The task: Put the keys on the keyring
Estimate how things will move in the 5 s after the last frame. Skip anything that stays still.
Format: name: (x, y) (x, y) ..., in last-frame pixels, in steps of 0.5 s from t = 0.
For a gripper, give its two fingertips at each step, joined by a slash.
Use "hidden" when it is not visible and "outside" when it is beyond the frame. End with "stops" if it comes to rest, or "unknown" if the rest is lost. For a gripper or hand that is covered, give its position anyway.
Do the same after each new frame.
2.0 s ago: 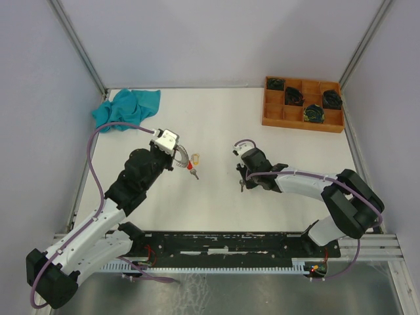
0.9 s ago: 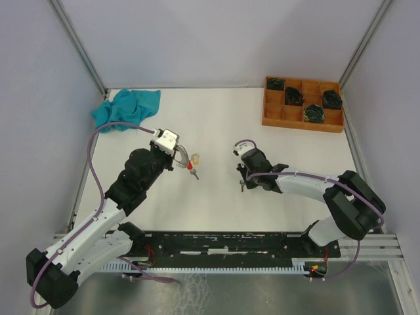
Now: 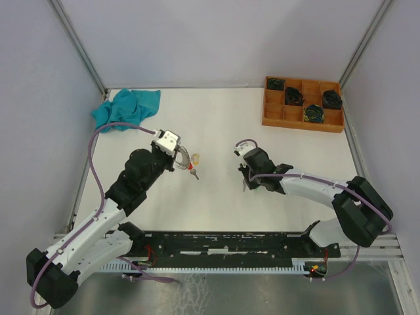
large coiled metal keyring: (183, 157) (194, 162) (198, 164) (195, 163) (194, 163) (194, 163) (194, 163) (194, 163) (194, 163) (195, 163) (201, 169)
key with green tag: (245, 185) (241, 176) (244, 181) (251, 192) (247, 189) (247, 188) (247, 188) (247, 188) (247, 188) (246, 188) (244, 181)
robot's left gripper: (178, 145)/(178, 145) (190, 151)/(190, 151) (194, 153)/(194, 153) (191, 150)/(191, 150) (190, 150)/(190, 150) (190, 150)/(190, 150) (190, 150)/(190, 150) (190, 150)/(190, 150) (190, 150)/(190, 150) (191, 151)/(191, 151) (200, 159)/(200, 159)
robot's right gripper: (248, 180)/(248, 180) (243, 172)/(243, 172) (248, 179)/(248, 179) (249, 187)/(249, 187) (245, 184)/(245, 184) (245, 182)/(247, 181) (245, 185)/(248, 183) (245, 184)/(247, 183) (246, 184)/(246, 184) (245, 183)/(245, 183) (243, 175)/(243, 175)

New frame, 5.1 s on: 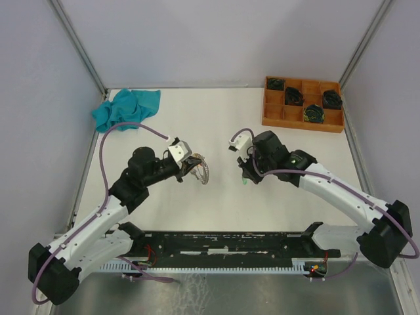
large coiled metal keyring: (202, 169) (214, 179) (220, 182) stops
key with green tag: (244, 180) (238, 179) (232, 177) (230, 178) (228, 179) stops
robot's left gripper: (201, 160)/(201, 160) (214, 170)/(214, 170) (220, 175)/(220, 175) stops
robot's right gripper: (243, 175)/(243, 175) (240, 175)/(240, 175) (232, 173)/(232, 173) (228, 175)/(228, 175) stops

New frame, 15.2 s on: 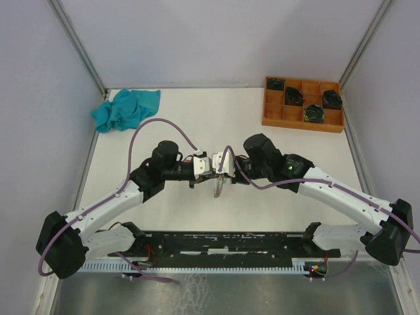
robot's left gripper: (219, 175)/(219, 175) (219, 175)/(219, 175) (219, 174)/(219, 174) (219, 175)/(219, 175) (219, 174)/(219, 174) (219, 173)/(219, 173) (221, 170)/(221, 170) (220, 169)/(220, 169) (217, 164)/(218, 166) (218, 172)/(219, 177) (222, 179)/(222, 182)

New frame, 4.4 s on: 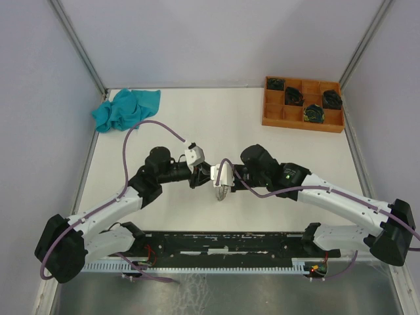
robot's left gripper: (217, 170)/(219, 175) (221, 179)/(222, 183) (224, 181)/(224, 182) (224, 181)/(224, 181) (223, 175)/(223, 175) (222, 170)/(222, 170) (221, 168)/(221, 170) (220, 172)/(221, 177) (222, 177)/(223, 181) stops

